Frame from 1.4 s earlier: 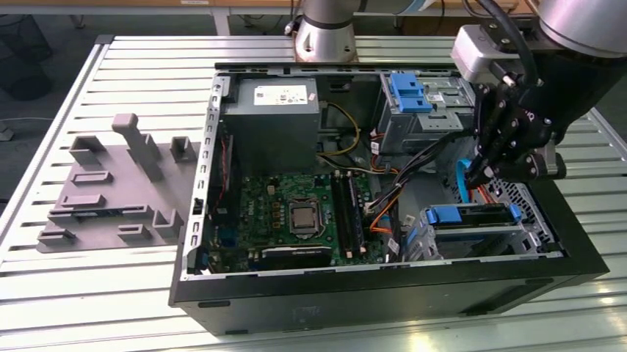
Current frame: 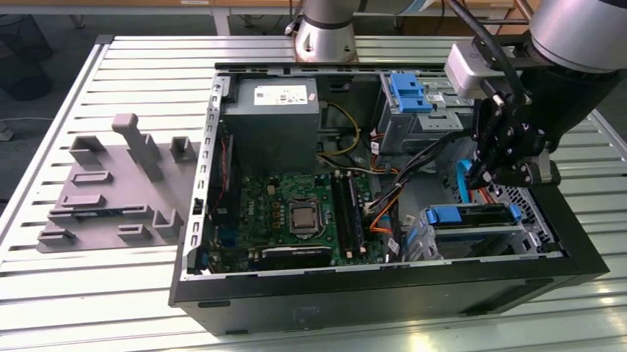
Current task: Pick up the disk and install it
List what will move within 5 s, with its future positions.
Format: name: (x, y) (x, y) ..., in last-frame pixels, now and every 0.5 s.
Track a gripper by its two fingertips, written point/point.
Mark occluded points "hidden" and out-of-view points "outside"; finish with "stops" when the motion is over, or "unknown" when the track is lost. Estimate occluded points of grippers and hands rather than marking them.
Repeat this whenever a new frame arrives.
gripper: (477, 179)/(479, 183) (476, 181)/(478, 185) (477, 186)/(479, 190) (476, 189)/(478, 193) (478, 193)/(480, 198) (477, 193)/(479, 198) (476, 191)/(478, 196) (478, 195)/(480, 200) (478, 197)/(480, 201) stops

